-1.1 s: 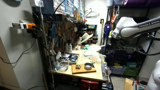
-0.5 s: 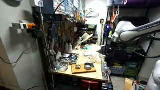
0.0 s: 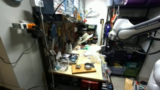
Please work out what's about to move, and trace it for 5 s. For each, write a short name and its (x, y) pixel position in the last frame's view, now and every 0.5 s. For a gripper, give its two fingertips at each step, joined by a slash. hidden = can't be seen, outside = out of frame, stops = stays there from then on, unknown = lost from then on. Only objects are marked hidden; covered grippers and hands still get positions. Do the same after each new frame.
round gray metal tin: (88, 66) (88, 66) (88, 66) (88, 66) (88, 66) (88, 66) (89, 64) (92, 56) (92, 52) (90, 52) (86, 51)
gripper: (109, 51)/(105, 55) (101, 56)/(99, 60) (92, 60)/(92, 66) (89, 64)/(90, 69) (88, 66)/(88, 68) (88, 68)/(88, 68) (90, 65)/(90, 65) (94, 56)/(94, 56) (94, 53)/(94, 54) (93, 53)/(94, 53) (89, 50)/(89, 50)

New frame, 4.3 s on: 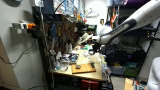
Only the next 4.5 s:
round gray metal tin: (92, 52) (87, 51) (83, 50) (80, 50) (78, 52) (77, 53) stops
gripper: (94, 54)/(94, 54) (91, 51)/(91, 51) (85, 48)/(85, 48) (81, 51)/(81, 51) (79, 53)/(79, 53) (79, 54)/(79, 54) (79, 53)/(82, 54) (80, 50)/(86, 52) (86, 51)/(92, 53) (97, 53)/(102, 56)

